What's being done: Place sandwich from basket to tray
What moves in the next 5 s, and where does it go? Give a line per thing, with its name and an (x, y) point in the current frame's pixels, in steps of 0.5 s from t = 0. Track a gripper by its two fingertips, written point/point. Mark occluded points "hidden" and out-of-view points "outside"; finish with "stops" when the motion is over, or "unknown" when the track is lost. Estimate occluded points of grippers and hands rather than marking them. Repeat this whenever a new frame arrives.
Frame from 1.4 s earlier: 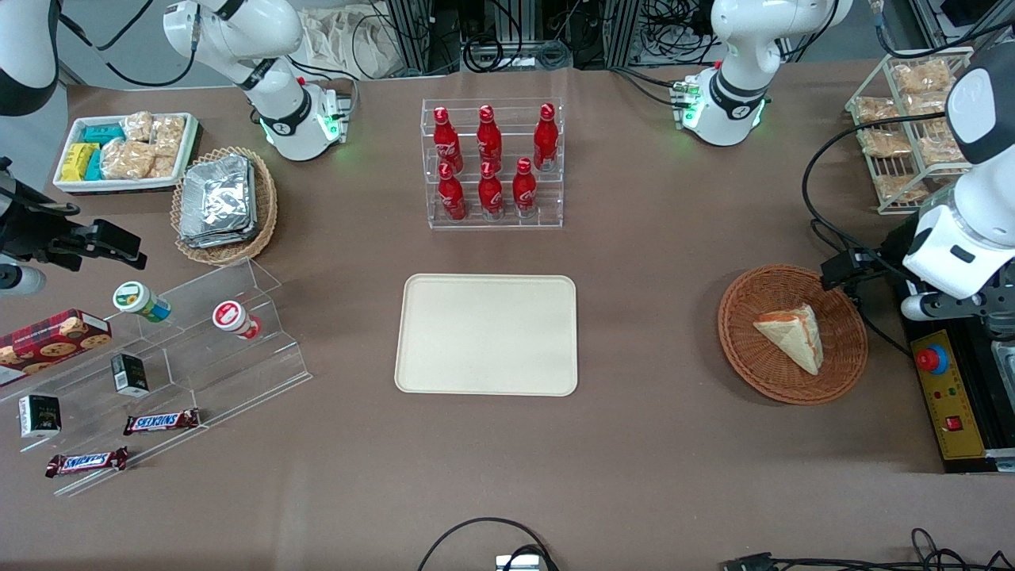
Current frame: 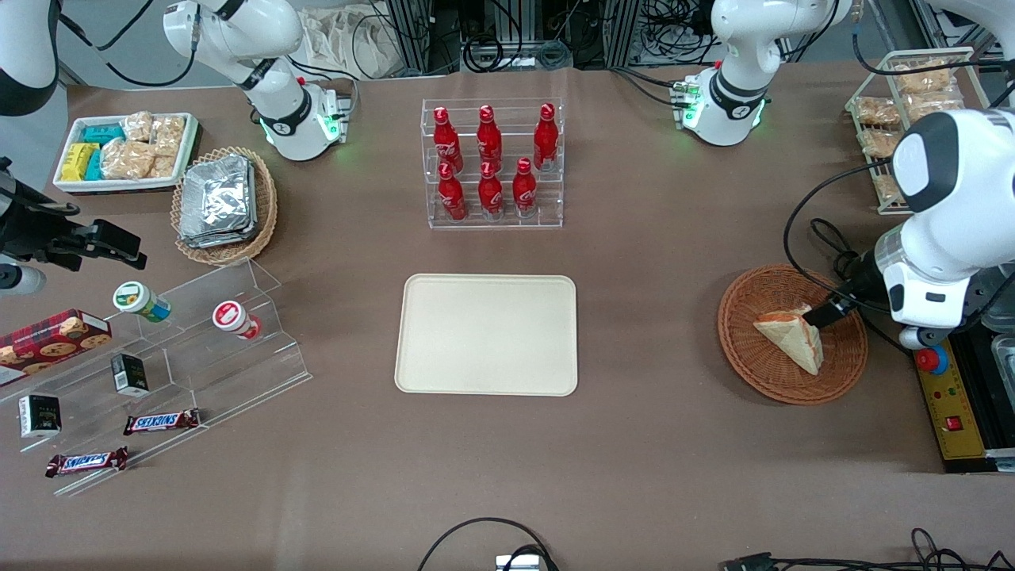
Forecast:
wrapped triangular sandwich: (795, 335) (795, 335) (795, 335) (795, 335) (795, 335) (799, 334) (798, 326) (770, 318) (696, 321) (621, 324) (568, 336)
gripper: (809, 319)/(845, 288) (800, 325)/(823, 291) (797, 325)/(817, 290) (792, 332)/(812, 298) (787, 337)/(805, 306) (793, 330)/(801, 318) (798, 322)/(805, 315) (792, 300)/(803, 300) (719, 286)/(731, 286) (627, 300)/(638, 299) (568, 322)/(578, 321)

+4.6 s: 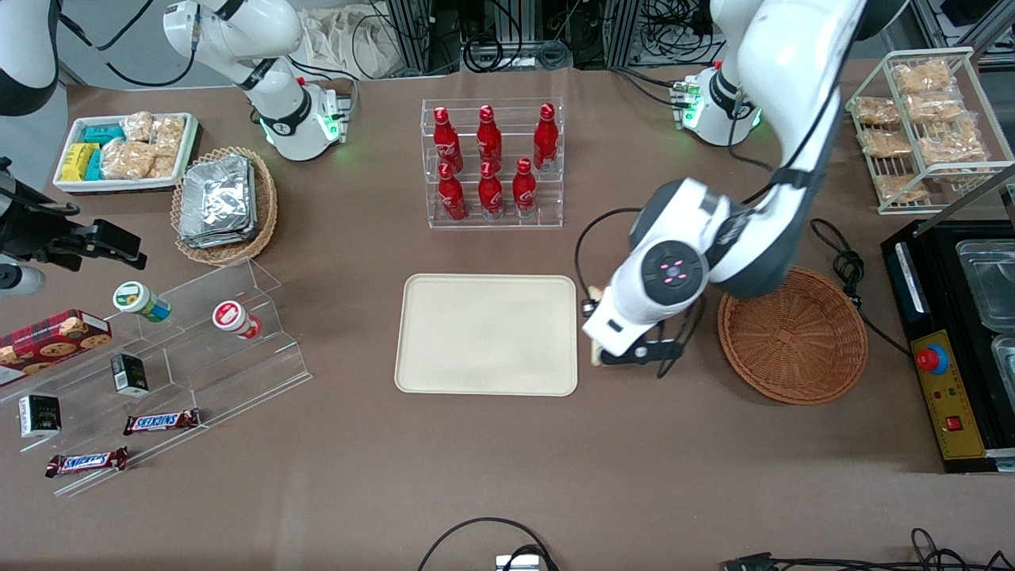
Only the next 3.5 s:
wrapped triangular sandwich: (599, 325) (568, 336) hidden (560, 344) stops
gripper: (609, 312)/(620, 311) (566, 327)/(575, 326) (563, 331)/(572, 330) (555, 331)/(570, 330) (545, 330)/(588, 327) (576, 287)/(624, 286) (672, 260)/(727, 260) (762, 266)/(822, 263)

